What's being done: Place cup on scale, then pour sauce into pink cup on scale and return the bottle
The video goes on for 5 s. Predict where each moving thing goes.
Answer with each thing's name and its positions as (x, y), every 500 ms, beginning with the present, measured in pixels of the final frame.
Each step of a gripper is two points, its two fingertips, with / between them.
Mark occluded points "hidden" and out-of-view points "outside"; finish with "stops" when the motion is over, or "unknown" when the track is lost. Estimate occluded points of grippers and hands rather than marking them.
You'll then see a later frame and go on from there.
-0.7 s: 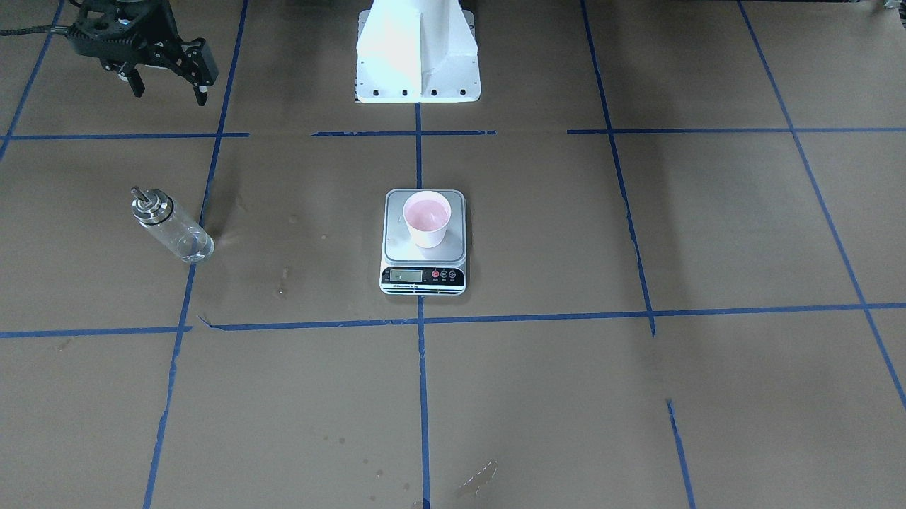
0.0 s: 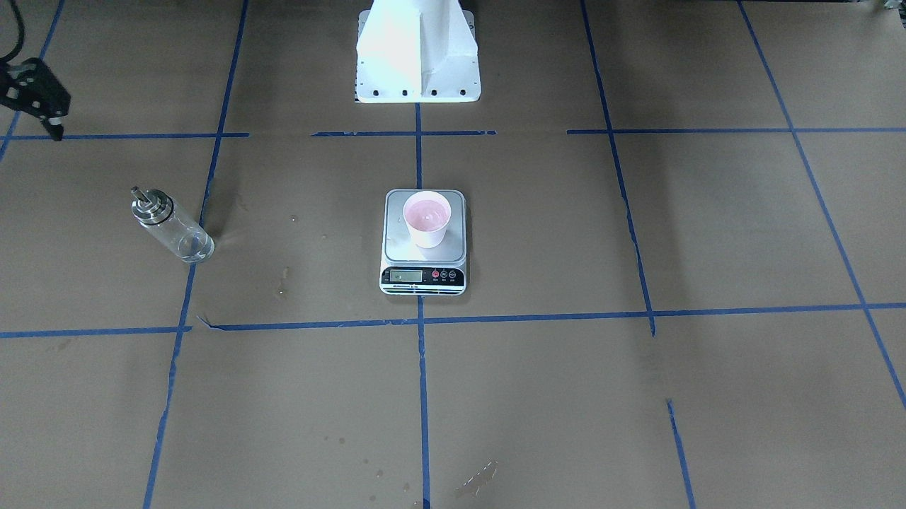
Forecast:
robot's right gripper: (65, 134)/outside outside outside outside outside outside outside outside outside outside outside

